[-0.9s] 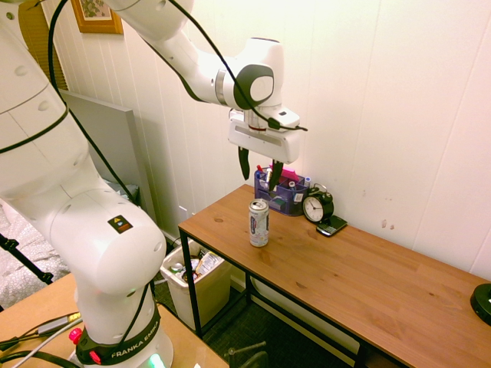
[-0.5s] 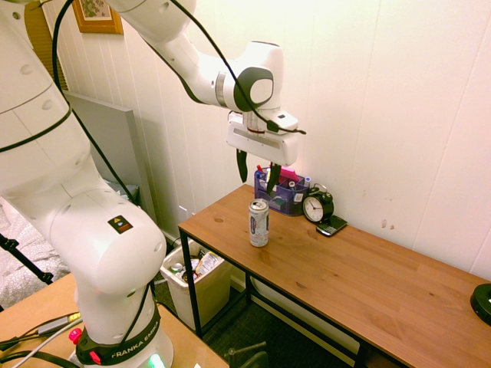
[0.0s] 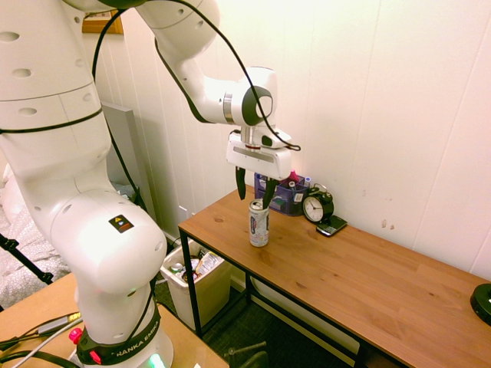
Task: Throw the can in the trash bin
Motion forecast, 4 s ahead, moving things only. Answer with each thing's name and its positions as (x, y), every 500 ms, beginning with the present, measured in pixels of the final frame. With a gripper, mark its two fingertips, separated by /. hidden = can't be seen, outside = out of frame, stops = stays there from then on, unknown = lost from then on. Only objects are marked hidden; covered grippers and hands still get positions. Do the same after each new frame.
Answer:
silver drink can: (259, 223) (258, 222) (258, 222) (257, 218) (253, 206) (209, 142) (156, 130) (164, 170) (184, 199)
robot gripper: (242, 200)/(264, 209) (239, 210)/(259, 220) (241, 214)/(260, 223) (243, 213)/(260, 222) (243, 204)/(256, 211) (200, 142)/(212, 146) (149, 131)/(159, 133) (157, 171)/(165, 173) (165, 172)/(174, 174)

